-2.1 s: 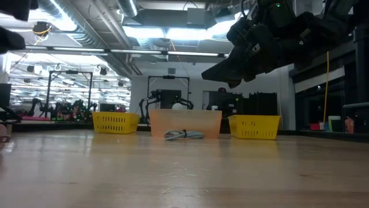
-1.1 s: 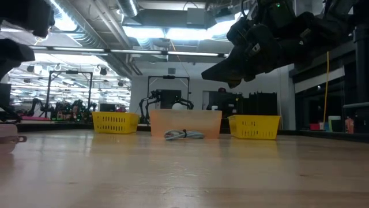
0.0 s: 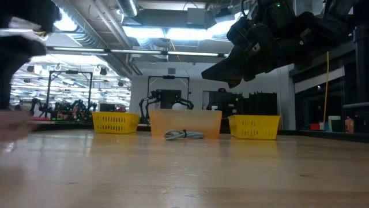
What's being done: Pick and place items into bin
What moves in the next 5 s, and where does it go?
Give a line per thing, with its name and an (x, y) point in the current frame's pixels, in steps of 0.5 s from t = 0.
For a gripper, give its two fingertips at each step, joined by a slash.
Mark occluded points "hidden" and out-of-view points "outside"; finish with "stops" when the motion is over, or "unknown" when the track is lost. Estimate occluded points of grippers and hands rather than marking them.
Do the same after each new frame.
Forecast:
pink plug charger: (10, 125) (65, 83) (119, 40) (153, 21) (167, 19) (172, 19) (176, 19) (179, 17) (179, 13) (180, 11) (184, 12)
robot's left gripper: outside (77, 66)/(59, 65) (131, 30)/(121, 24) (150, 39)/(142, 33) (172, 31)/(167, 25) (182, 29)/(180, 24) (179, 25)/(178, 21) (179, 24)/(178, 20) (180, 20)/(179, 14) (181, 14)/(178, 7) (187, 17)/(185, 11)
robot's right gripper: (202, 76)/(202, 76) (204, 81)/(204, 81) (210, 88)/(210, 88) (213, 84)/(213, 84) (210, 77)/(210, 77) (201, 52)/(201, 52) (196, 36)/(196, 39) (196, 18)/(199, 27) (191, 1)/(194, 14) outside/(182, 12) outside/(181, 11)

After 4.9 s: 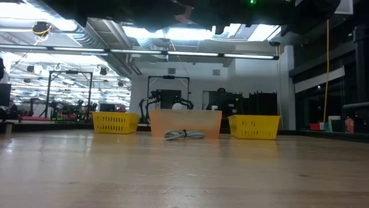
pink plug charger: (183, 12) (186, 12) (186, 13) (187, 14) (189, 17) (195, 30) (207, 55) (224, 67) (240, 79) (257, 90) (255, 109)
robot's left gripper: (185, 15)/(183, 8) (188, 15)/(186, 8) (187, 17)/(187, 11) (181, 20)/(180, 13) (175, 21)/(174, 18) (174, 20)/(174, 20) (172, 26)/(172, 26) stops
robot's right gripper: outside/(181, 11) (178, 1)/(181, 11) (179, 2)/(181, 10) outside/(183, 6) (183, 6)/(185, 14) (184, 16)/(187, 23) (198, 56)/(203, 57) (231, 66)/(236, 69) (246, 85)/(253, 88) (247, 90)/(254, 92) (243, 111)/(250, 112)

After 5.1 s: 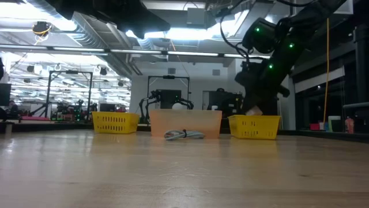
robot's left gripper: (169, 26)/(169, 26) (168, 27)/(168, 27) (168, 27)/(168, 27) (168, 27)/(168, 27) (168, 27)/(168, 27) (164, 20)/(164, 20) (177, 68)/(177, 68) (183, 101)/(183, 101) (181, 100)/(182, 100) (180, 103)/(184, 104) (175, 125)/(180, 127)
robot's right gripper: (243, 112)/(250, 113) (248, 116)/(255, 117) (245, 116)/(255, 117) (244, 107)/(245, 107) (231, 77)/(231, 77) (227, 44)/(227, 44) (234, 45)/(234, 45) (234, 48)/(234, 48) stops

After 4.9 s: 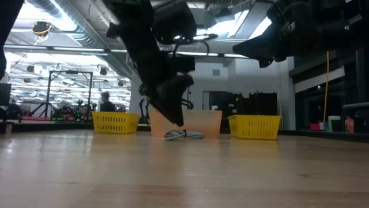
coiled white cable: (184, 135) (187, 135) (186, 135) (188, 84) (185, 40) (173, 19) (159, 24) (144, 44) (129, 63) (121, 90) (117, 97)
robot's left gripper: (176, 120)/(181, 123) (170, 143)/(176, 146) (172, 140)/(173, 141) (176, 85)/(176, 85) (173, 51)/(173, 50) (162, 33)/(161, 31) (157, 41)/(157, 39) (151, 54)/(152, 53) (129, 68)/(131, 68) (114, 92)/(115, 92) (110, 98)/(111, 98)

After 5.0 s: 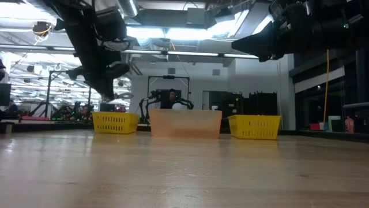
coiled white cable: (117, 97) (114, 109) (113, 114) (113, 118) stops
robot's left gripper: (110, 98)/(111, 98) (107, 110)/(109, 110) (112, 109)/(117, 110) (112, 106)/(118, 107) (123, 80)/(127, 80) (132, 60)/(132, 60) (132, 47)/(132, 47) (113, 24)/(113, 24) (106, 32)/(106, 32) (107, 44)/(107, 44) (103, 55)/(103, 55)
robot's right gripper: (232, 45)/(232, 45) (232, 44)/(232, 44) (232, 44)/(232, 44) (232, 44)/(232, 44) (232, 44)/(232, 44) (232, 47)/(232, 47) (235, 46)/(235, 46) (259, 25)/(259, 25) (275, 28)/(275, 28) (288, 38)/(288, 38) (299, 44)/(299, 44)

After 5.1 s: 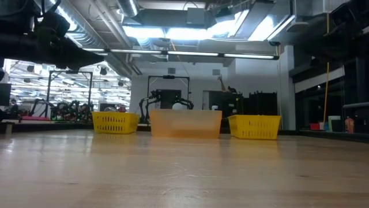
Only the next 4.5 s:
robot's right gripper: (300, 47)/(300, 47) (300, 40)/(300, 40) (307, 38)/(307, 38) (307, 43)/(307, 43) stops

